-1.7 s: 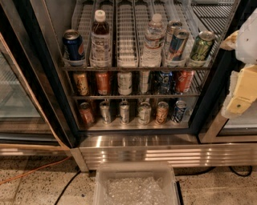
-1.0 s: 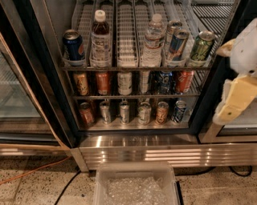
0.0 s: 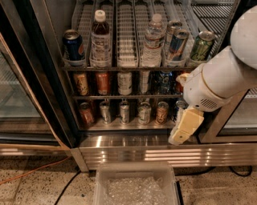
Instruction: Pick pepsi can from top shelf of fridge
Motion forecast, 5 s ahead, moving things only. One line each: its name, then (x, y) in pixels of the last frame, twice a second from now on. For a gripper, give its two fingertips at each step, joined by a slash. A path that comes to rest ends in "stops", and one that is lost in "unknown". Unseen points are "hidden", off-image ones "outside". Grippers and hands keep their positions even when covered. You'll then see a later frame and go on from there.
robot gripper with yellow fingers: (172, 142)/(177, 79) (150, 133)/(162, 72) (128, 124)/(147, 64) (112, 115)/(137, 60) (97, 120)/(122, 63) (71, 124)/(99, 65) (39, 122)/(74, 63) (38, 121)/(75, 64) (37, 119)/(79, 67) (20, 111)/(73, 67) (19, 102)/(79, 66)

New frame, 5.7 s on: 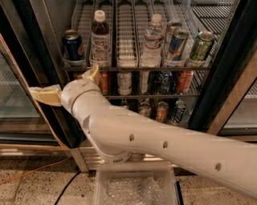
robot gripper with yellow fingers: (30, 89)/(96, 65) (33, 87)/(93, 65) (37, 85)/(91, 64) (43, 80)/(90, 61) (53, 73)/(100, 56) (58, 72)/(102, 55) (53, 76)/(103, 56) (53, 74)/(95, 57) (48, 74)/(88, 58) (43, 75)/(83, 60) (45, 72)/(86, 59)

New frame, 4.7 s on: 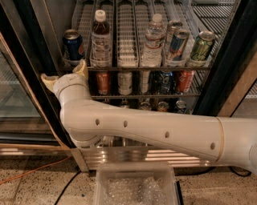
robot gripper with yellow fingers: (42, 75)/(83, 60) (46, 70)/(86, 58) (49, 64)/(88, 54) (51, 60)/(88, 51) (52, 56)/(83, 49) (52, 51)/(79, 46) (52, 48)/(80, 43) (54, 47)/(81, 41) (57, 45)/(84, 39) (59, 42)/(85, 37) (61, 41)/(87, 36)

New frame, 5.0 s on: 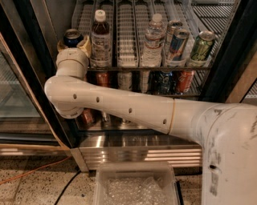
blue Pepsi can: (74, 46) (75, 45) (75, 45) (75, 45) (74, 43) (73, 39) (74, 39) (85, 52) (102, 61) (114, 61) (113, 62)
robot gripper with yellow fingers: (61, 41)/(87, 36) (62, 40)/(87, 37) (62, 40)/(86, 38) (62, 40)/(87, 38) (61, 38)/(86, 35) (57, 35)/(86, 31) (57, 35)/(88, 32) (68, 48)/(98, 42) (86, 58)/(114, 48) (98, 58)/(126, 48) (96, 60)/(124, 50)

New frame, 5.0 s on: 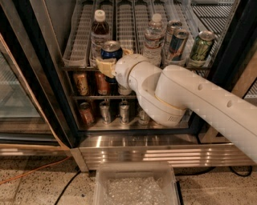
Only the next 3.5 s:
blue Pepsi can: (113, 62) (77, 82) (61, 98) (60, 104) (74, 106) (105, 99) (136, 92) (153, 78)
robot gripper with yellow fingers: (96, 60)/(124, 50) (60, 84)/(88, 66) (43, 101)/(71, 81) (41, 107)/(70, 86) (56, 109)/(85, 89) (87, 101)/(117, 82) (118, 93)/(149, 75) (135, 78)/(166, 62)

